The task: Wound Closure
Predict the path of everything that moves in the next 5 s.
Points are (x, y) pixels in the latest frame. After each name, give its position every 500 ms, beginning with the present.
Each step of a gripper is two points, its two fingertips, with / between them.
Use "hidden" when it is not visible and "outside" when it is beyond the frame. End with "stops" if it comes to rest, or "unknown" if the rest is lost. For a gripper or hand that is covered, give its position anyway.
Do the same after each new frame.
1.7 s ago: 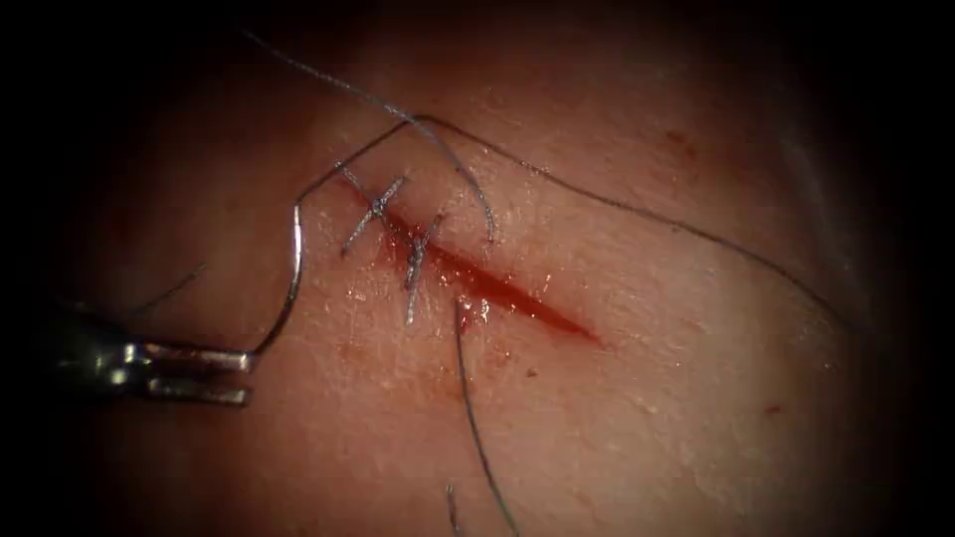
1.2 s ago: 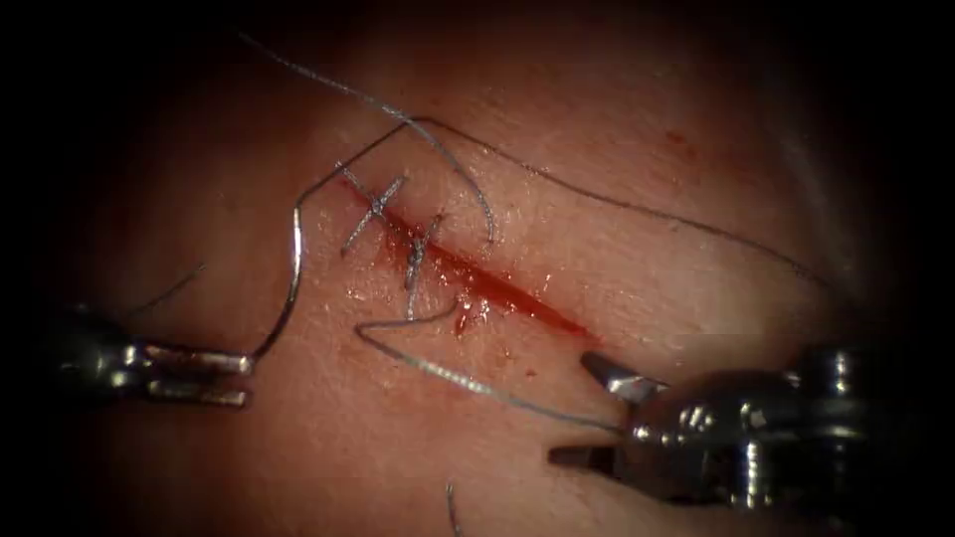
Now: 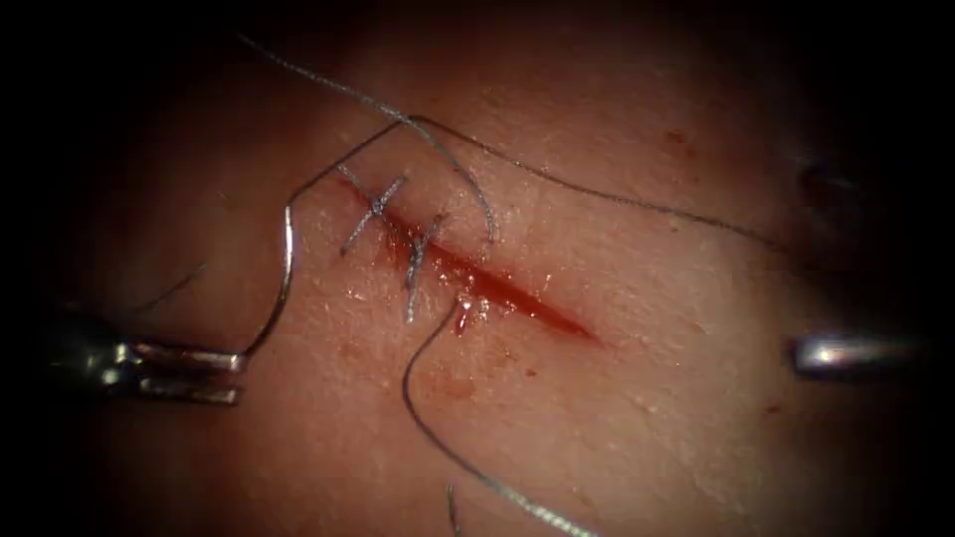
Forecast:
curved metal needle: (279, 283) (277, 284) (275, 285) (276, 285) (276, 286) (275, 287) (275, 256) (297, 107) (324, 69) (259, 81) (216, 155)
grey-blue suture thread: (492, 246) (492, 246) (497, 248) (515, 243) (531, 231) (532, 235) (532, 234) (549, 224) (566, 242) stops
left gripper: (243, 362)/(237, 397) (240, 363)/(235, 398) (238, 364)/(233, 398) (239, 364)/(234, 397) (239, 365)/(234, 399) (238, 367)/(233, 401) (240, 333)/(235, 367) (278, 162)/(276, 194) (280, 110)/(284, 128) (203, 104)/(200, 133) outside
right gripper: (803, 179)/(792, 355) (498, 277)/(485, 389) (416, 288)/(413, 348) (413, 383)/(412, 399) (430, 514)/(428, 527) (466, 530)/(464, 535) outside (654, 445)/(644, 535) (659, 410)/(647, 518) (666, 395)/(654, 505) (664, 393)/(651, 506)

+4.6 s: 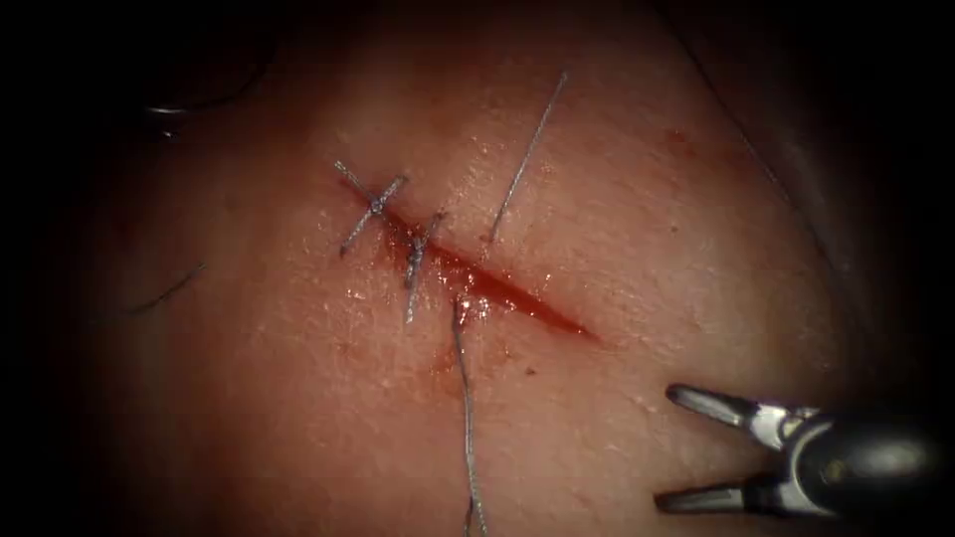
curved metal needle: (242, 84) (209, 173) stops
grey-blue suture thread: (567, 246) (564, 246) (564, 246) (564, 246) (564, 246) (564, 246) (564, 246) (560, 250) (556, 255) (555, 257) (549, 261)
left gripper: (185, 101)/(179, 134) outside (272, 225)/(209, 224) (424, 343)/(385, 486) (488, 420)/(445, 510) (533, 461)/(495, 525) (548, 514)/(523, 535) (515, 504)/(504, 520) (490, 435)/(483, 454) (486, 394)/(480, 413) (489, 388)/(483, 407)
right gripper: (668, 392)/(657, 503) (662, 394)/(649, 507) (660, 298)/(637, 433) (727, 277)/(698, 406) (719, 287)/(691, 414) (704, 295)/(676, 422) (704, 295)/(676, 422) (674, 286)/(647, 414) (520, 208)/(516, 329) (426, 234)/(442, 340) (372, 270)/(404, 358)

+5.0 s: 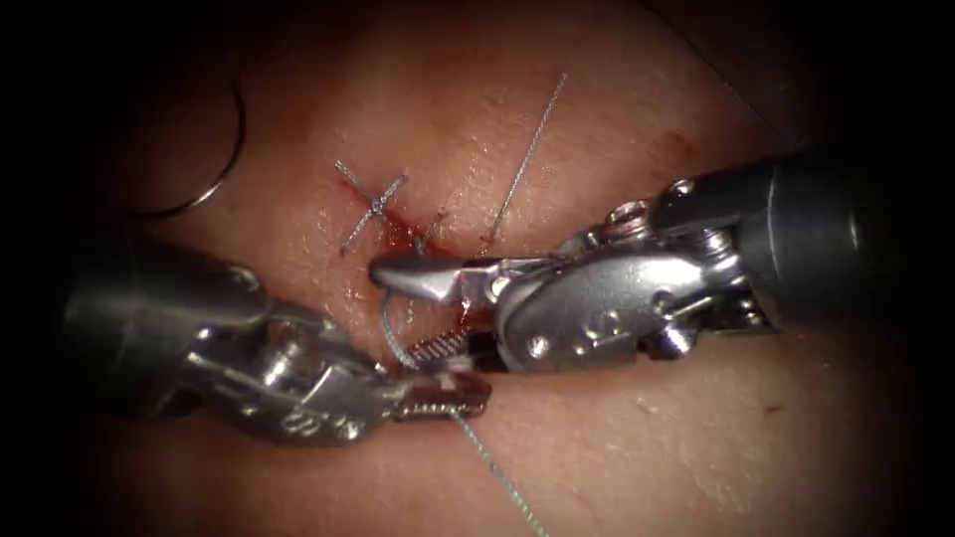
grey-blue suture thread: (549, 261) (549, 265) (551, 265) (554, 272) (557, 282) (560, 292) (560, 292) (530, 301) (498, 302) (480, 301) (472, 301)
left gripper: (489, 388)/(483, 407) (483, 380)/(476, 400) (478, 322)/(424, 466) (483, 315)/(417, 494) (495, 343)/(440, 497) (507, 371)/(463, 500) (526, 424)/(492, 505) (454, 444)/(445, 473) (371, 433)/(368, 452) (331, 462)/(328, 482) (316, 496)/(313, 516)
right gripper: (372, 270)/(404, 358) (363, 310)/(372, 331) (391, 262)/(395, 283) (399, 218)/(401, 238) (394, 177)/(395, 193) (388, 136)/(389, 149) (388, 136)/(389, 149) (426, 162)/(428, 175) (509, 219)/(509, 299) (552, 214)/(555, 328) (529, 156)/(532, 223)

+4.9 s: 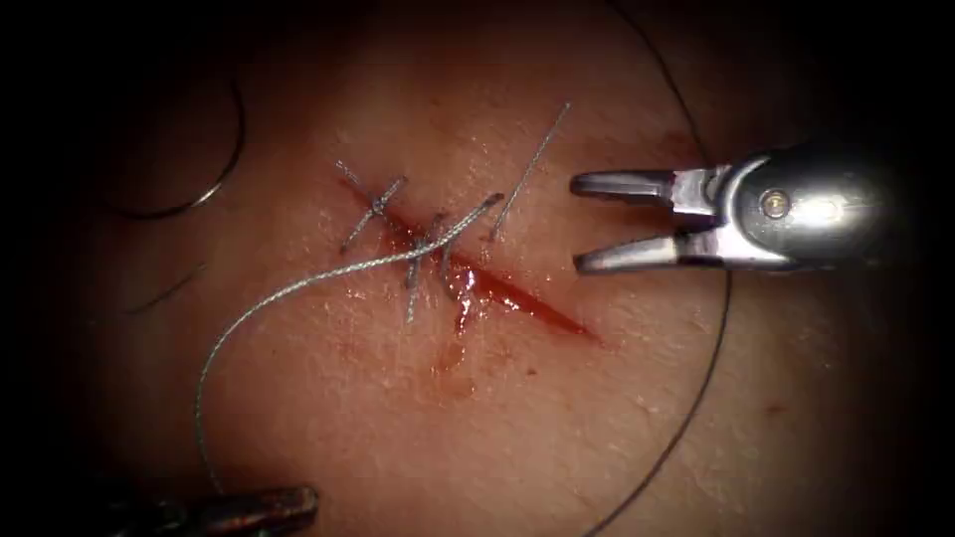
grey-blue suture thread: (472, 301) (472, 301) (475, 274) (502, 280) (530, 286) (546, 289) (546, 287) (546, 286) (546, 287) (542, 291) (540, 294)
left gripper: (316, 497)/(313, 516) (313, 492)/(310, 513) (306, 348)/(304, 370) (361, 336)/(358, 356) (416, 325)/(412, 342) (448, 324)/(444, 342) (447, 341)/(443, 360) (442, 324)/(439, 342) (440, 301)/(436, 318) (444, 299)/(439, 317) (444, 319)/(440, 337)
right gripper: (571, 183)/(575, 264) (360, 45)/(360, 60) (331, 192)/(333, 209) (328, 190)/(330, 243) (326, 187)/(327, 278) (320, 173)/(317, 285) (312, 143)/(297, 251) (336, 159)/(319, 271) (349, 193)/(336, 290) (299, 247)/(295, 267) (288, 234)/(279, 272)

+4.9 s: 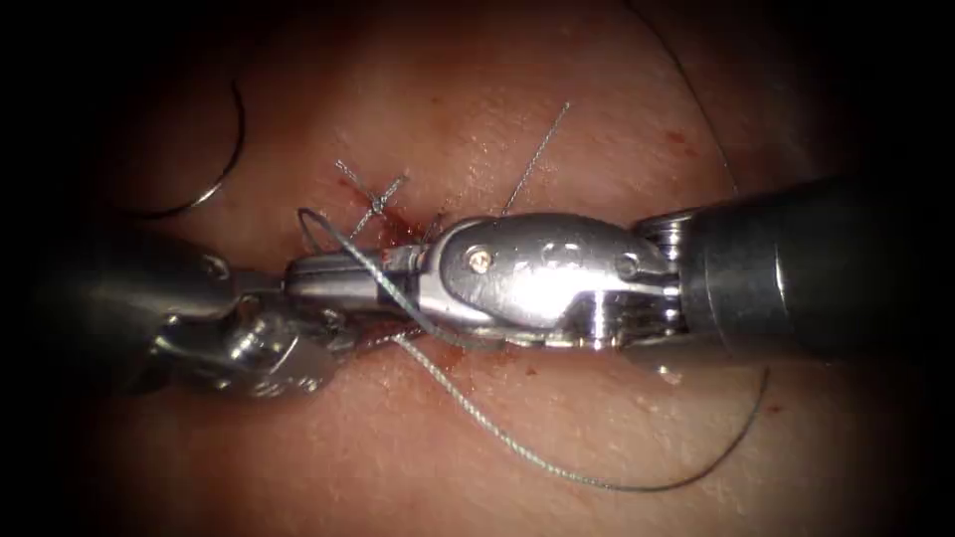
grey-blue suture thread: (537, 295) (552, 286) (552, 288) (549, 297) (541, 289) (533, 265) (525, 241) (524, 236) (521, 242) (523, 243) (529, 246)
left gripper: (434, 312)/(430, 330) (483, 346)/(479, 367) (482, 362)/(477, 383) (447, 374)/(442, 396) (418, 325)/(413, 349) (441, 225)/(436, 251) (464, 125)/(458, 153) (474, 103)/(469, 130) (469, 109)/(466, 134) (441, 104)/(440, 127) (398, 147)/(398, 169)
right gripper: (289, 268)/(285, 286) (284, 97)/(254, 215) (299, 93)/(269, 203) (352, 125)/(326, 226) (369, 174)/(344, 267) (349, 205)/(327, 298) (329, 237)/(310, 329) (325, 256)/(314, 341) (326, 263)/(323, 340) (343, 230)/(340, 303) (389, 167)/(381, 235)

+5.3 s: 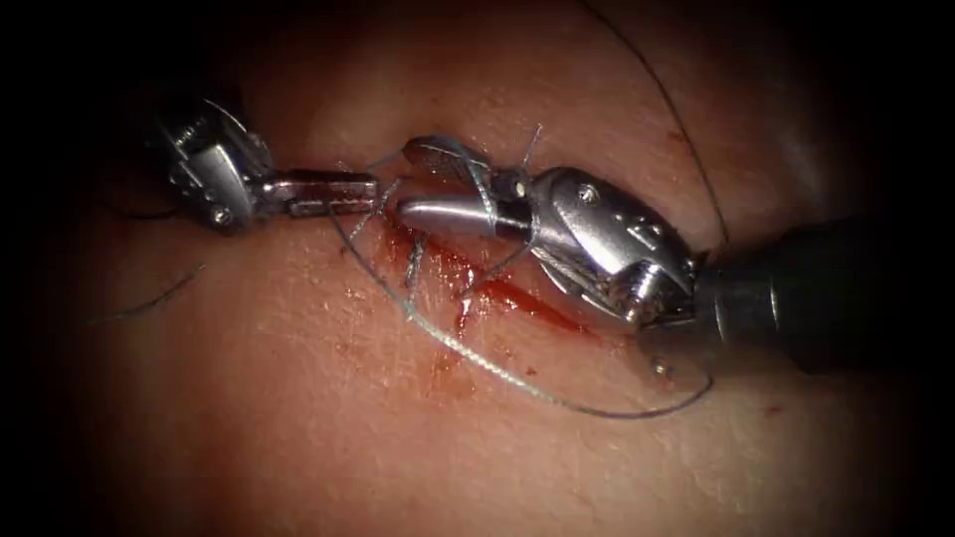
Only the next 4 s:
curved metal needle: (209, 173) (209, 173) (209, 173) (209, 173) (209, 173) (209, 173) (209, 173) (213, 177) (225, 186)
grey-blue suture thread: (522, 248) (531, 248) (562, 254) (580, 271) (594, 283) (595, 283) (596, 283) (588, 272) (566, 244)
left gripper: (378, 183)/(376, 204) (398, 201)/(397, 222) (463, 234)/(461, 257) (472, 300)/(469, 321) (492, 306)/(488, 327) (495, 298)/(491, 319) (498, 290)/(494, 311) (488, 223)/(484, 243) (457, 68)/(455, 87)
right gripper: (406, 148)/(398, 210) (410, 139)/(398, 219) (405, 124)/(387, 210) (440, 155)/(418, 239) (503, 188)/(468, 262) (489, 193)/(464, 244) (474, 198)/(460, 227) (465, 219)/(458, 234) (464, 263)/(457, 278)

